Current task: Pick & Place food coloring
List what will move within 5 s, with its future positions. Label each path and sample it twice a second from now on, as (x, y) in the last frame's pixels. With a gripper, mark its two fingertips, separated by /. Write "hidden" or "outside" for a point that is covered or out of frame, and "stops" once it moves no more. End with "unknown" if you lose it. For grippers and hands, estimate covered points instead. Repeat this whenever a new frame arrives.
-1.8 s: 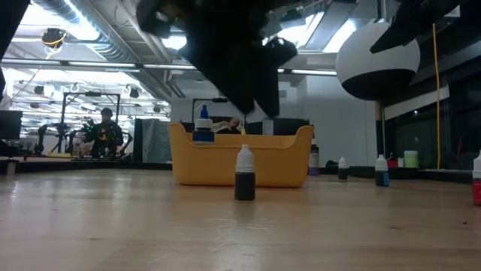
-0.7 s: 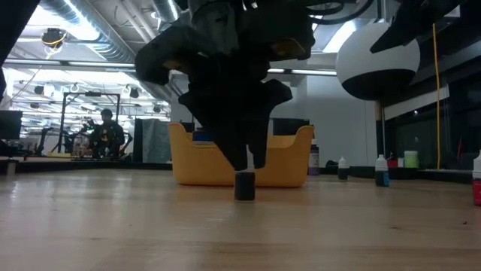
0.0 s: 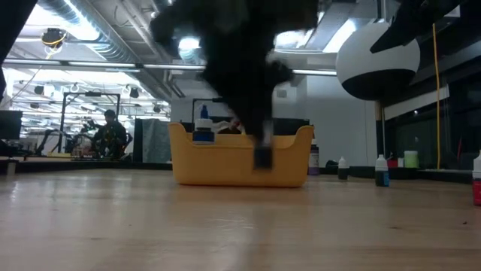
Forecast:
dark food coloring bottle with white cap: (264, 144) (207, 29) (233, 67) (259, 105) hidden hidden hidden hidden hidden hidden hidden
robot's left gripper: (263, 144)/(258, 143) (210, 26)/(207, 21) (233, 43)/(234, 39) (258, 100)/(260, 98) (256, 140)/(257, 139) (254, 155)/(256, 155) (253, 156)/(255, 156) (252, 153)/(255, 153) (279, 91)/(280, 88) (298, 28)/(296, 22) outside
robot's right gripper: (371, 51)/(371, 52) (371, 51)/(371, 52) (371, 51)/(371, 52) (371, 51)/(371, 52) (371, 51)/(371, 52) (371, 51)/(371, 52) (371, 51)/(371, 52) (371, 51)/(371, 52) (371, 51)/(371, 52) (370, 50)/(369, 50) (362, 7)/(361, 9)

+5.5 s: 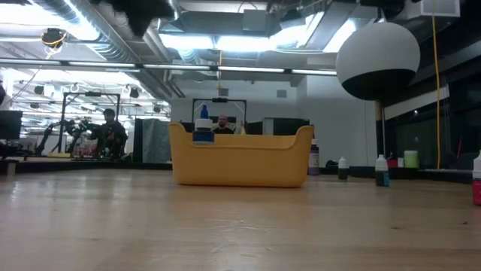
robot's left gripper: (177, 12)/(176, 8) (173, 52)/(173, 52) (138, 39)/(138, 39) (127, 73)/(127, 73) (130, 73)/(130, 73) (122, 64)/(122, 64) stops
robot's right gripper: (361, 1)/(360, 3) (347, 8)/(346, 9) (338, 16)/(338, 17) (338, 16)/(337, 17) (338, 16)/(338, 17) (340, 18)/(339, 19) (339, 18)/(339, 19) (342, 79)/(342, 80) (328, 108)/(328, 108) (341, 147)/(342, 146) (345, 163)/(346, 160)

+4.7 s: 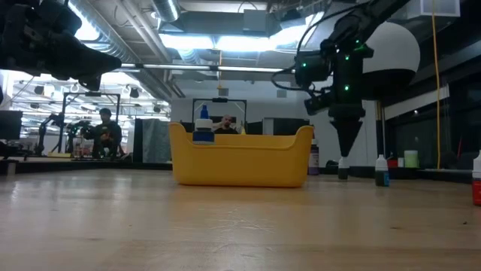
robot's right gripper: (343, 157)/(345, 155) (341, 163)/(343, 159) (339, 163)/(342, 159) (340, 162)/(341, 161) (340, 162)/(341, 161) (339, 161)/(339, 161) (343, 163)/(343, 162) (347, 171)/(348, 170) (341, 166)/(342, 165) (341, 162)/(342, 161) (344, 162)/(344, 161)

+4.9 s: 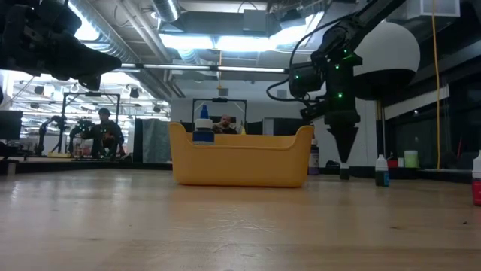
dark green food coloring bottle: (344, 169) (344, 169) (344, 169) (340, 160) (333, 147) (313, 125) (294, 103) (286, 114) (281, 131) (280, 135) (282, 136)
robot's right gripper: (343, 162)/(344, 161) (345, 168)/(345, 167) (344, 168)/(345, 167) (344, 167)/(344, 166) (332, 145)/(333, 145) (311, 93)/(310, 94) (290, 75)/(288, 78) (290, 114)/(288, 116) (283, 129)/(282, 130) (285, 132)/(285, 133) (285, 141)/(285, 141)

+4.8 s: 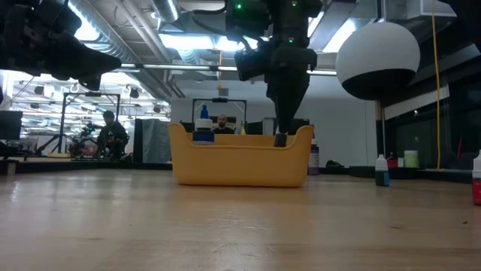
robot's right gripper: (283, 132)/(282, 133) (287, 155)/(287, 156) (285, 159)/(285, 160) (284, 159)/(284, 160) (285, 159)/(285, 160) (284, 159)/(284, 160) (288, 154)/(289, 156) (303, 108)/(303, 112) (372, 97)/(370, 101) (402, 141)/(389, 144) (386, 158)/(377, 159)

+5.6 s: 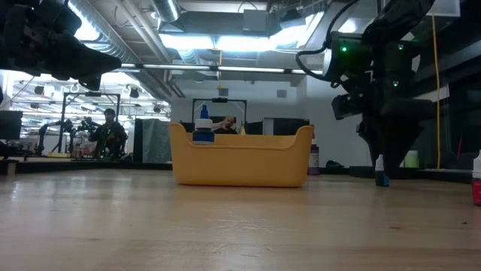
blue-labelled food coloring bottle: (382, 171) (382, 171) (384, 171) (386, 172) (387, 172) (387, 172) (380, 154) (360, 91) (342, 58) (314, 66) (289, 78)
robot's right gripper: (387, 176)/(378, 175) (381, 175)/(376, 175) (381, 175)/(378, 175) (385, 175)/(382, 175) (393, 176)/(387, 176) (388, 175)/(384, 176) (388, 172)/(385, 172) (361, 85)/(358, 89) (347, 59)/(344, 63) (295, 32)/(293, 38) (292, 95)/(290, 98)

